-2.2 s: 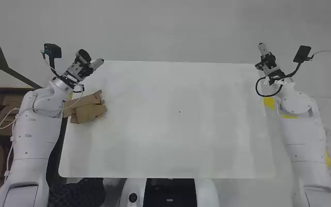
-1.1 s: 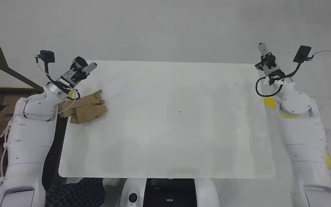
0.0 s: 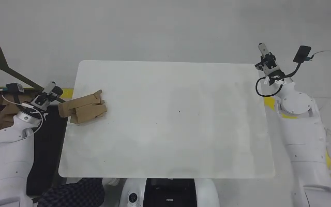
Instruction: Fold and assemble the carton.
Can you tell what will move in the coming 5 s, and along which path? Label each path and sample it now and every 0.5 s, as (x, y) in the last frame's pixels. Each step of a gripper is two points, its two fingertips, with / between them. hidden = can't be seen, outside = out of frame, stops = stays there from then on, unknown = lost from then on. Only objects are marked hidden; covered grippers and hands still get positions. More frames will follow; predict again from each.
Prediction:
brown cardboard carton: (84, 107) (84, 107) (84, 107) (84, 107) (84, 107) (84, 107) (84, 105) (80, 99) (85, 93) (111, 88) (139, 90)
robot's left gripper: (58, 87)/(53, 82) (58, 87)/(53, 82) (48, 95)/(43, 88) (42, 111)/(41, 102) (53, 111)/(56, 101) (59, 104)/(61, 99) (56, 98)/(56, 98) (49, 88)/(49, 88) (58, 77)/(58, 77) (88, 66)/(88, 66) (121, 68)/(121, 67)

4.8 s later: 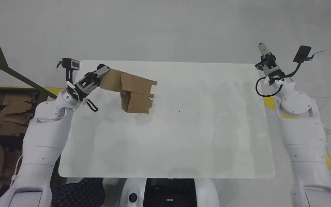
brown cardboard carton: (130, 90) (153, 92) (171, 98) (175, 101) stops
robot's left gripper: (110, 67)/(110, 67) (136, 66)/(136, 66) (161, 71)/(161, 71) (163, 73)/(163, 73) stops
robot's right gripper: (261, 43)/(260, 59) (261, 43)/(260, 59) (261, 43)/(260, 59) (261, 43)/(260, 59) (261, 43)/(260, 59) (261, 43)/(260, 59) (261, 43)/(260, 59) (258, 46)/(256, 60) (232, 73)/(233, 79) (212, 99)/(209, 101) (208, 104)/(203, 106)

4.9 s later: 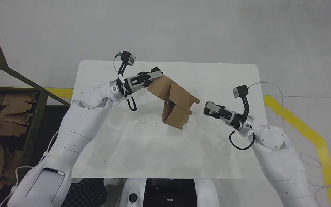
brown cardboard carton: (175, 101) (175, 101) (175, 101) (176, 101) (177, 102) (176, 102) (175, 101) (176, 100) (179, 100) (183, 100) (188, 102)
robot's left gripper: (163, 73)/(163, 73) (163, 73)/(163, 73) (163, 73)/(163, 73) (163, 73)/(163, 73) (163, 73)/(163, 73) (163, 73)/(163, 73) (163, 73)/(163, 73) (163, 73)/(163, 73) (163, 73)/(163, 73) (164, 73)/(163, 73) (161, 78)/(156, 71)
robot's right gripper: (208, 104)/(203, 106) (199, 110)/(197, 112) (190, 111)/(184, 118) (195, 109)/(187, 113) (203, 107)/(195, 109) (206, 102)/(199, 104) (201, 100)/(198, 102) (192, 99)/(191, 101) (192, 98)/(192, 98) (204, 97)/(204, 97) (212, 97)/(212, 97)

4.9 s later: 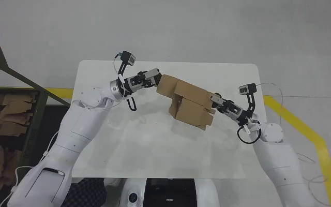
robot's left gripper: (162, 77)/(157, 71) (161, 78)/(156, 71) (165, 86)/(163, 79) (169, 95)/(170, 86) (174, 97)/(175, 86) (176, 96)/(176, 85) (177, 95)/(176, 85) (180, 92)/(180, 87) (181, 93)/(183, 89) (178, 97)/(184, 92) (180, 99)/(182, 94)
robot's right gripper: (211, 97)/(211, 97) (212, 100)/(212, 100) (214, 95)/(214, 95) (214, 95)/(214, 95) (209, 99)/(209, 99) (207, 100)/(207, 100) (206, 100)/(206, 100) (205, 102)/(205, 102) (206, 100)/(206, 100) (206, 98)/(206, 98) (206, 96)/(206, 96)

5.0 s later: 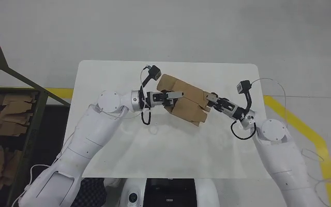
robot's left gripper: (180, 99)/(182, 94) (181, 102)/(185, 98) (188, 101)/(188, 101) (189, 104)/(191, 103) (190, 109)/(193, 108) (191, 106)/(191, 106) (183, 102)/(183, 101) (184, 100)/(184, 100) stops
robot's right gripper: (206, 96)/(206, 96) (208, 94)/(208, 94) (208, 94)/(208, 94) (208, 94)/(208, 95) (207, 94)/(207, 94) (207, 94)/(207, 94) (230, 85)/(220, 89) (224, 99)/(213, 98) (228, 104)/(209, 102) (233, 100)/(212, 100) (243, 98)/(215, 100)

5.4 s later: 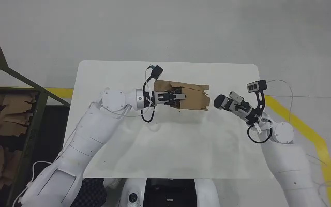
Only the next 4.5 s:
brown cardboard carton: (183, 95) (183, 96) (184, 96) (184, 97) (184, 97) (184, 97) (185, 97) (185, 97) (188, 98) (187, 101)
robot's right gripper: (233, 94)/(214, 98) (224, 93)/(207, 100) (232, 94)/(211, 99) (230, 92)/(214, 97) (224, 92)/(213, 99) (230, 96)/(212, 101) (227, 95)/(210, 101) (233, 97)/(211, 102) (224, 99)/(208, 104) (208, 103)/(207, 103)

